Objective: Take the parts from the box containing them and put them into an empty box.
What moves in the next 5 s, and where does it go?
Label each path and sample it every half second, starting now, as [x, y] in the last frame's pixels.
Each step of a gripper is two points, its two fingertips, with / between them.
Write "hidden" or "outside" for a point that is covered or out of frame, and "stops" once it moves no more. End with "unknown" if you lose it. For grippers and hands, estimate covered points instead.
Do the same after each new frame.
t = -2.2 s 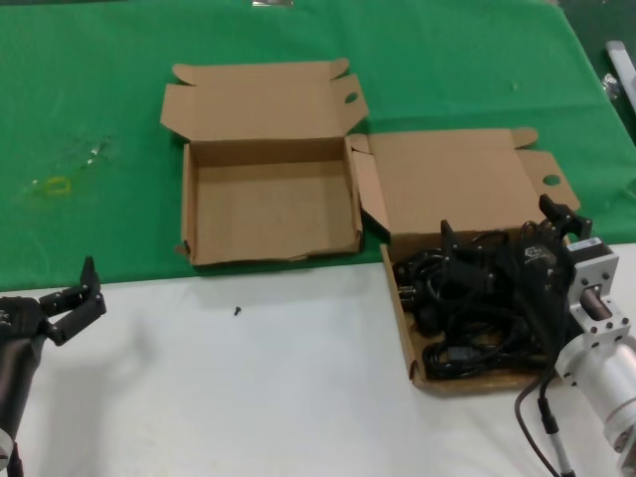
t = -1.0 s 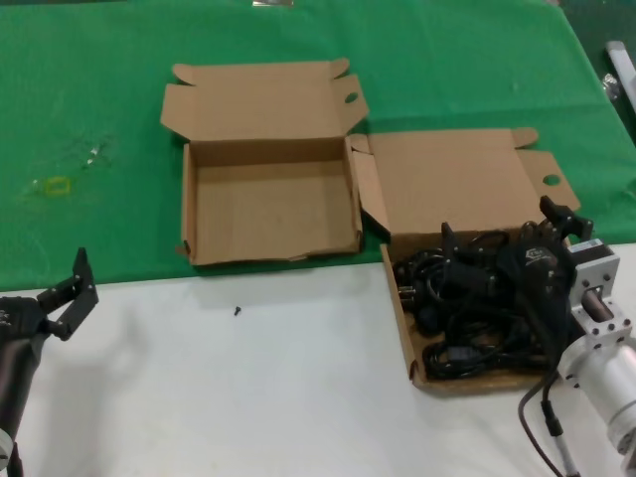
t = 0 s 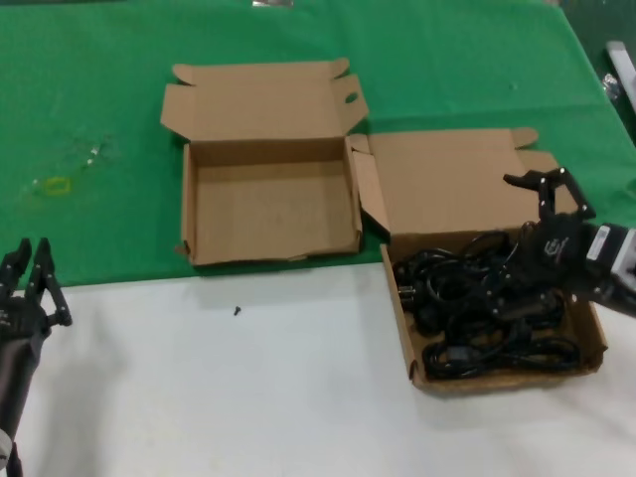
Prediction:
black bundled power cable: [473, 270] [473, 270] [473, 270] [473, 270] [472, 256] [471, 239] [469, 221] [403, 200] [315, 186] [262, 184] [257, 190]
robot's right gripper: [465, 275]/[510, 181] [504, 309]/[506, 208] [513, 300]/[497, 208] [510, 297]/[494, 219] [495, 292]/[486, 248] [488, 281]/[484, 259] [484, 238]/[483, 226] [423, 206]/[422, 194] [326, 193]/[325, 181] [266, 191]/[265, 180] [261, 195]/[259, 186]

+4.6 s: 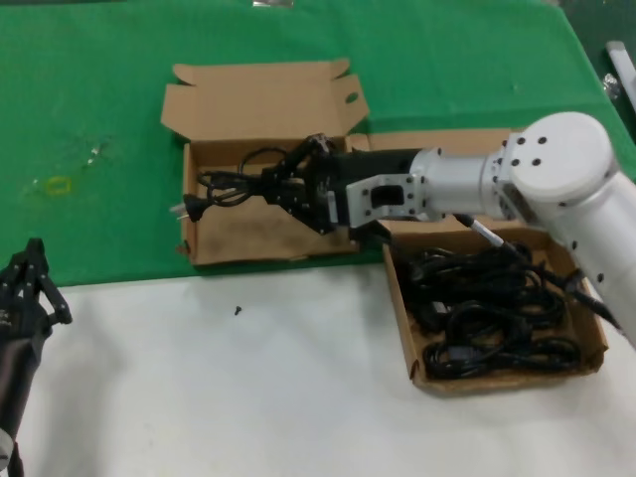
black bundled power cable: [253, 184] [258, 191] [261, 196] stops
robot's left gripper: [35, 247]/[42, 246] [35, 247]/[42, 246] [35, 247]/[42, 246] [35, 247]/[42, 246] [35, 247]/[42, 246] [32, 247]/[45, 246] [16, 250]/[59, 248] outside/[76, 252] outside/[87, 257] stops
robot's right gripper: [261, 191]/[260, 180] [262, 195]/[260, 186] [256, 199]/[251, 176] [267, 202]/[260, 153] [301, 208]/[294, 125] [307, 214]/[308, 118] [313, 216]/[340, 123] [333, 217]/[386, 134] [367, 219]/[442, 155] [415, 223]/[505, 182] [449, 227]/[543, 202]

